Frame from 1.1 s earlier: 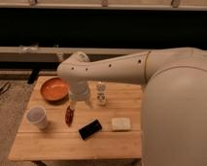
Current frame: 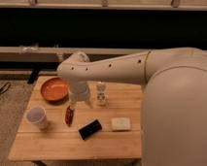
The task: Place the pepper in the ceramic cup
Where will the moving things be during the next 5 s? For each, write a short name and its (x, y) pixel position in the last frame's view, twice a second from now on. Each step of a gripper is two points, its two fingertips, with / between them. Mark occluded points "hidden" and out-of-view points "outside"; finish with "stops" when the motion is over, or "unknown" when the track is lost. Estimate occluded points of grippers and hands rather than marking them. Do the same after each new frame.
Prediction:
dark red pepper: (70, 115) (70, 115) (70, 115) (70, 115) (70, 115) (70, 115) (71, 116) (71, 114) (65, 111) (51, 110) (37, 106)
robot's right gripper: (72, 109)/(92, 106) (72, 109)/(92, 106) (70, 110)/(90, 107) (61, 112)/(79, 107) (61, 113)/(79, 108) (63, 112)/(79, 108) (66, 112)/(76, 109) (70, 110)/(72, 109) (65, 106)/(66, 106) (48, 107)/(50, 106) (32, 101)/(34, 100)

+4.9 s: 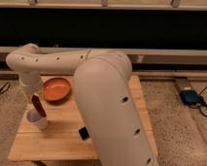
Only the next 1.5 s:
dark red pepper: (39, 106) (30, 106) (33, 109) (36, 114)
robot's right gripper: (36, 102)/(37, 101) (25, 101)/(27, 100) (22, 108)/(36, 103) (16, 109)/(41, 100)

